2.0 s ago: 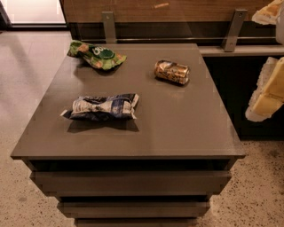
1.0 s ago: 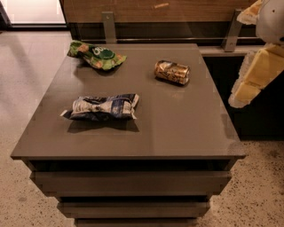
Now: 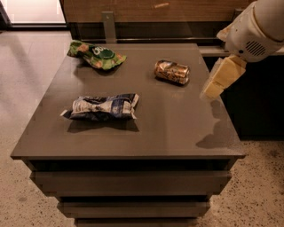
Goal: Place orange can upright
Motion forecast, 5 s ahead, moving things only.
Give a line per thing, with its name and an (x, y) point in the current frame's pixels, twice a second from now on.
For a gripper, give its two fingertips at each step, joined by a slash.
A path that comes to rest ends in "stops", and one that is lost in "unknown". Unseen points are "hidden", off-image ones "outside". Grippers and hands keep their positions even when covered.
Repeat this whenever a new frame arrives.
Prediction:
orange can: (172, 72) (172, 72) (172, 72) (172, 72) (172, 72) (172, 72) (172, 72) (172, 72) (172, 72) (172, 72) (171, 65)
robot gripper: (205, 98)/(218, 36) (197, 85)/(211, 30) (188, 78)/(205, 34) (180, 80)/(194, 41) (173, 83)/(184, 48) (169, 85)/(179, 53) (166, 86)/(177, 56) (165, 86)/(175, 60) (167, 82)/(173, 67) (167, 82)/(172, 67) (166, 75)/(171, 61)

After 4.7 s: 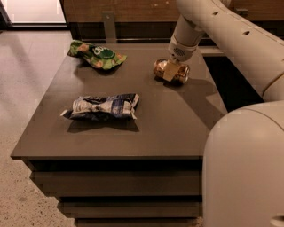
orange can: (171, 71) (171, 62) (170, 59) (170, 60) (172, 60) (173, 59) (178, 59) (180, 60) (178, 65) (179, 67) (184, 64)
robot gripper: (167, 81)/(172, 66) (166, 72)/(170, 58) (164, 68)/(169, 54) (163, 68)/(168, 53) (164, 70)/(169, 53) (167, 69)/(171, 52) (172, 69)/(176, 51) (175, 71)/(179, 52) (173, 76)/(177, 56) (174, 78)/(178, 58) (179, 75)/(183, 55)

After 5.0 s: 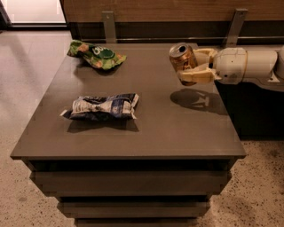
orange can: (184, 64) (190, 60) (193, 57) (196, 54) (198, 51) (191, 52) (177, 57) (166, 65) stops
robot gripper: (179, 75)/(183, 55) (184, 71)/(188, 52) (187, 67)/(192, 50) (190, 64)/(194, 47) (192, 61)/(197, 44) (185, 62)/(190, 45) (185, 62)/(192, 33) (186, 64)/(197, 23) (187, 66)/(197, 24) (187, 68)/(194, 25) (186, 71)/(191, 26)

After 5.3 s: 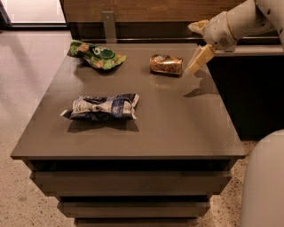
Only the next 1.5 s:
robot gripper: (186, 73)/(189, 27) (186, 74)/(187, 32) (186, 76)/(184, 38) (186, 77)/(182, 41)

